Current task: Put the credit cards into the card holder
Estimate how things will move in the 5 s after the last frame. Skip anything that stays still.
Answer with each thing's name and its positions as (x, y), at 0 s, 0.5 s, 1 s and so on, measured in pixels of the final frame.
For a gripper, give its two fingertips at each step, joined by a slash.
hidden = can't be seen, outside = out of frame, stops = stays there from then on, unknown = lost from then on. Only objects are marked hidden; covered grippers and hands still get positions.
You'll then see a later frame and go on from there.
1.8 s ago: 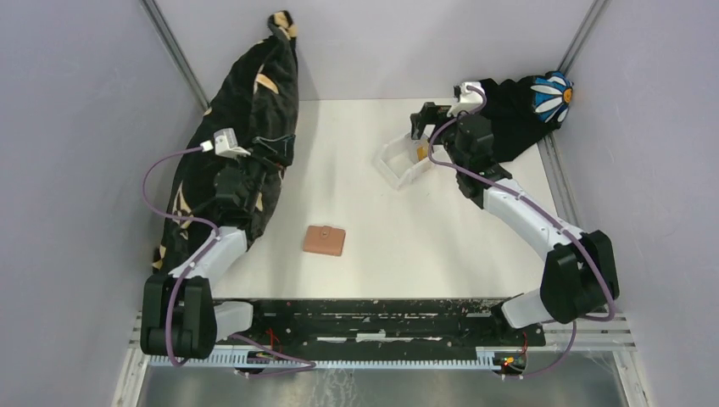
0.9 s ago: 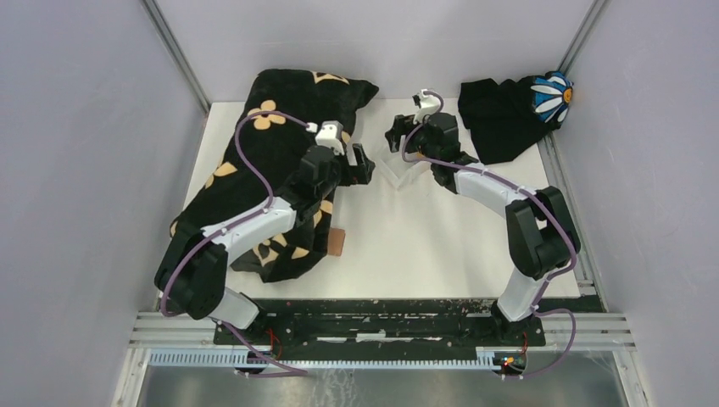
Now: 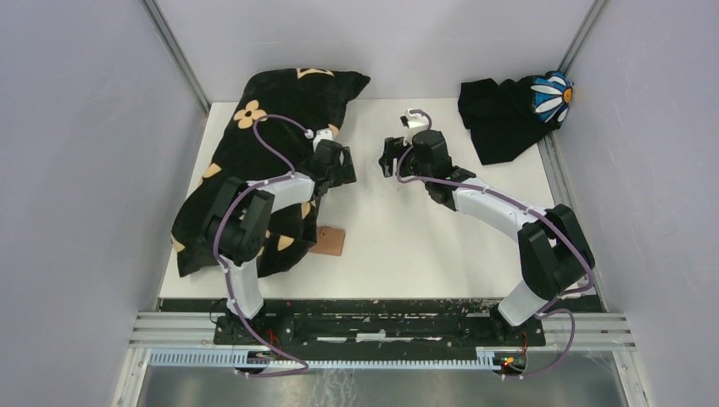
black pillow with tan flowers: (261, 172) (219, 169) stops
brown leather card holder: (324, 241) (324, 241) (324, 241) (324, 241) (324, 241) (322, 242) (319, 242) (318, 240) (318, 236) (319, 231) (323, 225)
robot's left gripper: (324, 179)/(349, 173) (276, 167)/(298, 155) (291, 163)/(314, 152) (297, 194)/(320, 180) (294, 218)/(315, 202) (297, 233)/(315, 217) (300, 234)/(315, 219) (299, 232)/(312, 220) (297, 231)/(311, 217) (302, 234)/(315, 219) (298, 235)/(309, 219)
robot's right gripper: (380, 160)/(401, 155) (345, 201)/(365, 190) (337, 225)/(357, 214) (334, 235)/(353, 224) (329, 239)/(347, 231) (329, 241)/(343, 237) (328, 240)/(339, 239) (328, 236)/(333, 236) (325, 234)/(327, 234) (328, 221)/(328, 221) (332, 218)/(332, 218)

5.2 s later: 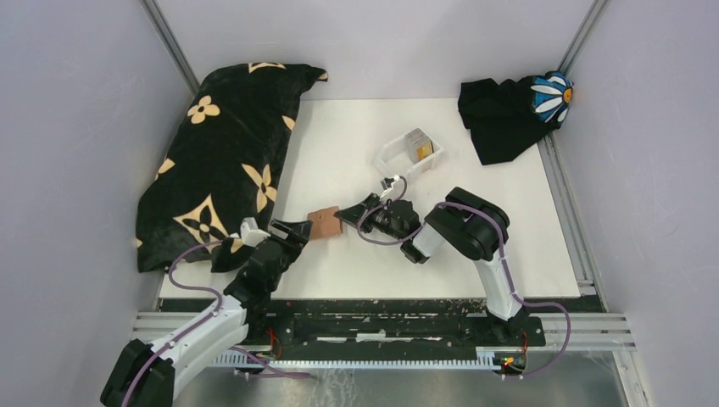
brown leather card holder: (325, 223) (325, 215) (323, 210) (322, 209) (322, 207) (321, 206) (319, 208) (322, 212) (332, 218) (338, 223) (339, 226)
robot's left gripper: (298, 238)/(308, 222) (300, 238)/(310, 222) (303, 236)/(312, 220) (304, 225)/(310, 211) (306, 220)/(310, 211) (304, 211)/(304, 211) (302, 209)/(302, 209) (305, 210)/(305, 210) (318, 211)/(318, 211) (325, 215)/(325, 215) (326, 217)/(326, 217)
robot's right gripper: (335, 214)/(335, 214) (337, 208)/(337, 208) (337, 202)/(337, 202) (335, 203)/(335, 203) (334, 201)/(334, 201) (334, 199)/(334, 199) (335, 207)/(337, 210) (346, 215)/(352, 215) (347, 228)/(355, 223) (339, 223)/(348, 217) (335, 222)/(344, 215)

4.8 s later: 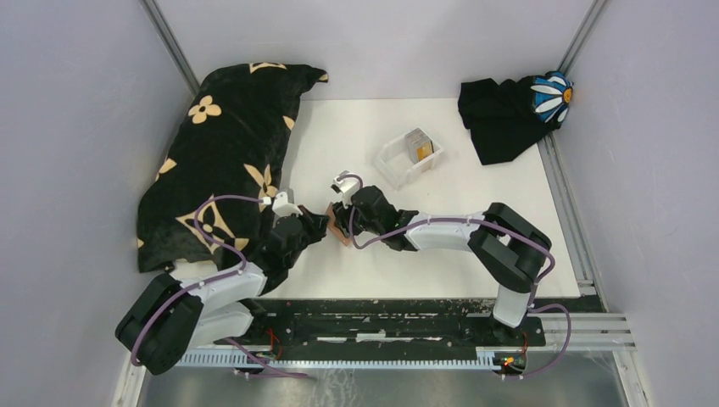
brown leather card holder: (339, 225) (338, 227) (337, 229) (337, 228) (340, 226) (344, 224) (349, 223) (353, 222) stops
robot's left gripper: (326, 216)/(326, 216) (326, 219)/(326, 219) (324, 221)/(324, 221) (323, 222)/(323, 222) (325, 220)/(325, 220) (327, 219)/(327, 219) (330, 218)/(330, 218) (322, 213)/(335, 209) (329, 218)/(331, 218) (333, 220)/(333, 220) (331, 196)/(353, 188)
robot's right gripper: (335, 222)/(344, 215) (334, 223)/(344, 215) (333, 225)/(342, 216) (333, 223)/(339, 217) (338, 217)/(341, 214) (341, 213)/(342, 213) (359, 202)/(359, 202) (372, 204)/(372, 204) (379, 213)/(379, 213) (365, 204)/(391, 194) (356, 143)/(379, 135)

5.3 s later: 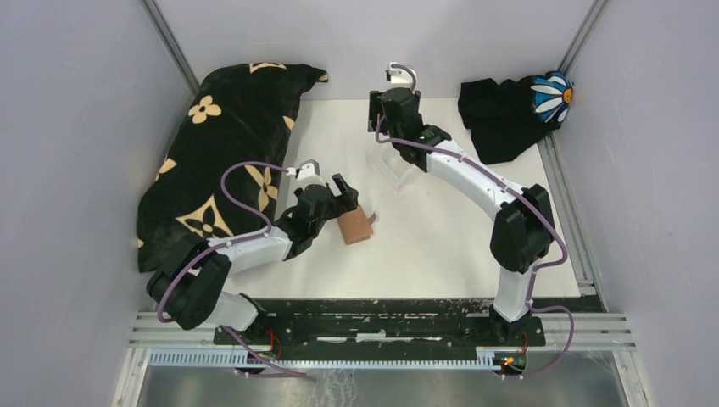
clear plastic tray: (408, 157) (408, 157) (408, 157) (407, 157) (407, 157) (406, 156) (395, 154) stops
orange credit card: hidden (424, 152) (424, 152) (423, 151) (423, 150) (422, 150) (406, 144) (400, 143) stops
stack of grey cards: hidden hidden hidden hidden hidden (414, 141) (394, 139) (387, 140) stops
robot's left gripper: (330, 200)/(355, 191) (350, 161)/(375, 154) (352, 153)/(377, 150) (364, 152)/(387, 153) (377, 151)/(392, 152) (380, 153)/(388, 153) (371, 161)/(375, 161) (370, 171)/(375, 171) (358, 170)/(374, 169) (350, 171)/(367, 170) (347, 172)/(364, 169)
robot's right gripper: (377, 114)/(401, 113) (413, 127)/(432, 133) (413, 129)/(432, 137) (416, 136)/(434, 144) (416, 137)/(433, 145) (419, 140)/(434, 145) (411, 134)/(428, 137) (390, 126)/(408, 126) (386, 134)/(403, 134) (387, 135)/(399, 136) (388, 135)/(393, 136)

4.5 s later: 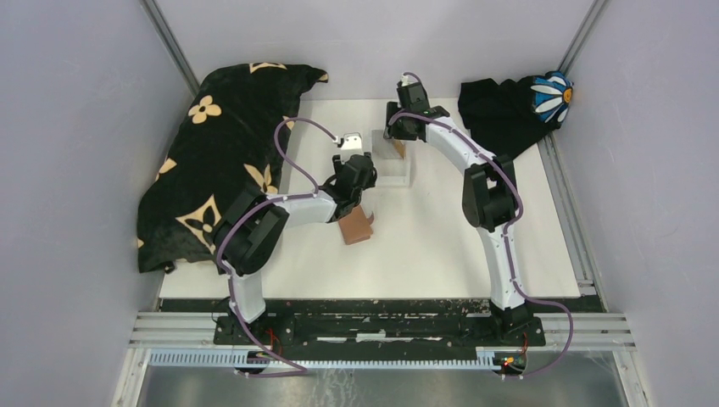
robot's left gripper: (350, 172)/(367, 170) (347, 172)/(364, 169) (346, 172)/(363, 169) (346, 172)/(363, 169) (346, 172)/(363, 169) (346, 173)/(362, 170) (346, 174)/(362, 171) (346, 174)/(362, 171) (346, 172)/(363, 169) (348, 167)/(366, 164) (352, 154)/(373, 150)
robot's right gripper: (387, 135)/(400, 136) (387, 135)/(393, 136) (389, 134)/(391, 135) (391, 136)/(391, 136) (392, 138)/(392, 138) (392, 139)/(393, 139) (393, 139)/(393, 139) (394, 136)/(394, 136) (404, 139)/(404, 139) (408, 139)/(408, 139) (414, 141)/(414, 141)

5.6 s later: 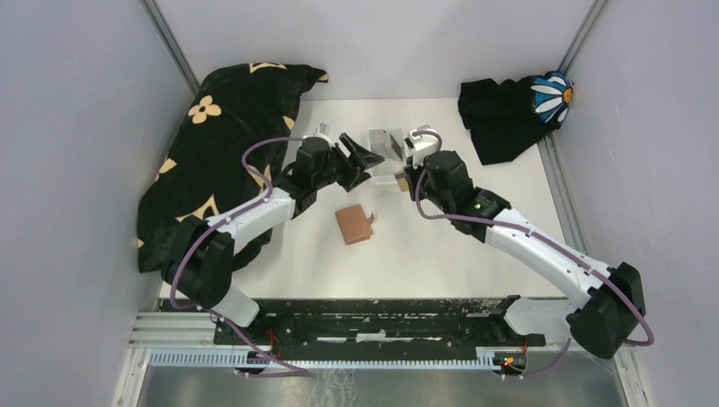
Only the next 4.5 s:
orange credit card: (402, 181) hidden (386, 190) (388, 187) (388, 181) stops
robot's left gripper: (370, 174)/(383, 159) (382, 189)/(389, 170) (385, 194)/(390, 179) (388, 187)/(388, 187) (384, 187)/(384, 187) (378, 185)/(378, 185) (381, 179)/(381, 179) stops
robot's right gripper: (407, 175)/(407, 175) (394, 185)/(394, 185) (379, 192)/(379, 192) (382, 196)/(382, 196) (386, 204)/(403, 193) (407, 177)/(426, 175) (397, 178)/(411, 181) (398, 178)/(409, 182) (395, 177)/(404, 180) (388, 178)/(393, 181)

